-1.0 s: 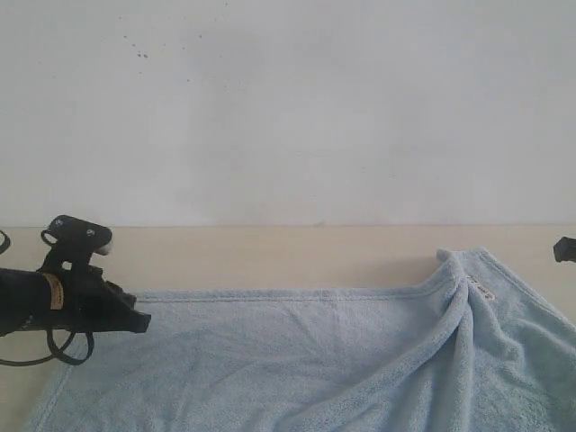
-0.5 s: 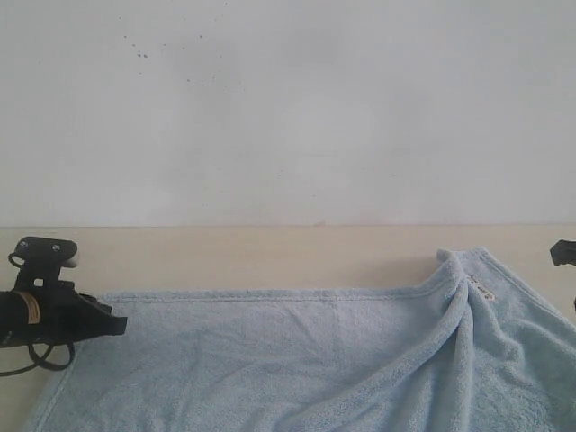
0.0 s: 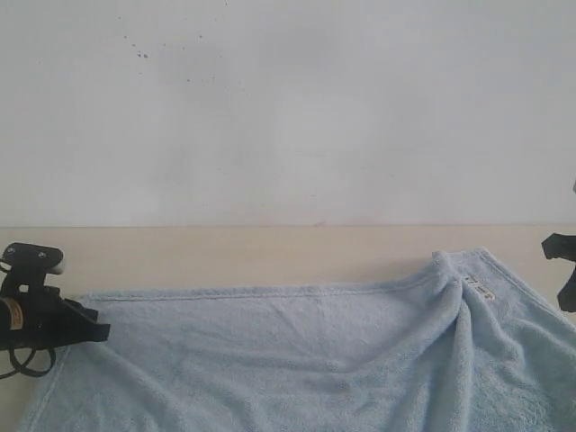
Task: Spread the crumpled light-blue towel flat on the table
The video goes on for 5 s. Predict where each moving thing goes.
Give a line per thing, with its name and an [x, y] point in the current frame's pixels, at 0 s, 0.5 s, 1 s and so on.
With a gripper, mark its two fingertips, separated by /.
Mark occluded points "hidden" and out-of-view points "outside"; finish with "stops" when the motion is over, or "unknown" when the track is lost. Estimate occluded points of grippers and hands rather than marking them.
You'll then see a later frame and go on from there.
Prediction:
light-blue towel: [322, 359] [311, 358] [298, 356] [295, 355] [295, 355] [293, 355] [293, 355] [290, 355] [290, 355] [296, 355] [297, 355]
robot's left gripper: [92, 324]/[94, 325] [54, 333]/[57, 334] outside [103, 267]/[105, 267] [120, 377]/[123, 378] [137, 360]/[139, 361] [137, 359]/[139, 360] stops
robot's right gripper: [561, 304]/[562, 305] outside outside outside outside outside [571, 379]/[572, 379] [527, 355]/[528, 356] [496, 366]/[497, 366] outside outside

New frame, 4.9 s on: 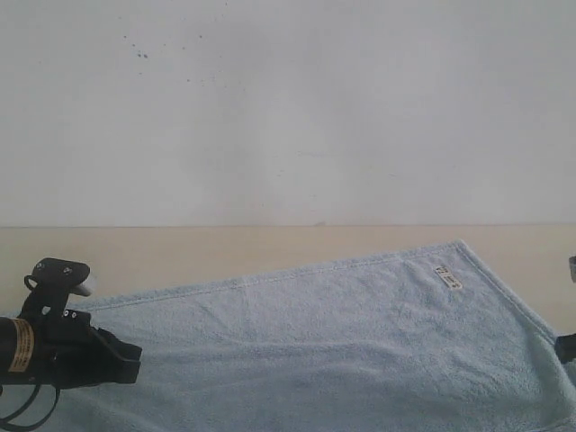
light-blue towel: [297, 355] [298, 355] [304, 357] [321, 359] [331, 361] stops
robot's left gripper: [138, 357]/[140, 358] [141, 354]/[143, 354] [156, 341]/[158, 341] [166, 295]/[168, 296] [65, 255]/[69, 254] outside outside outside outside outside outside

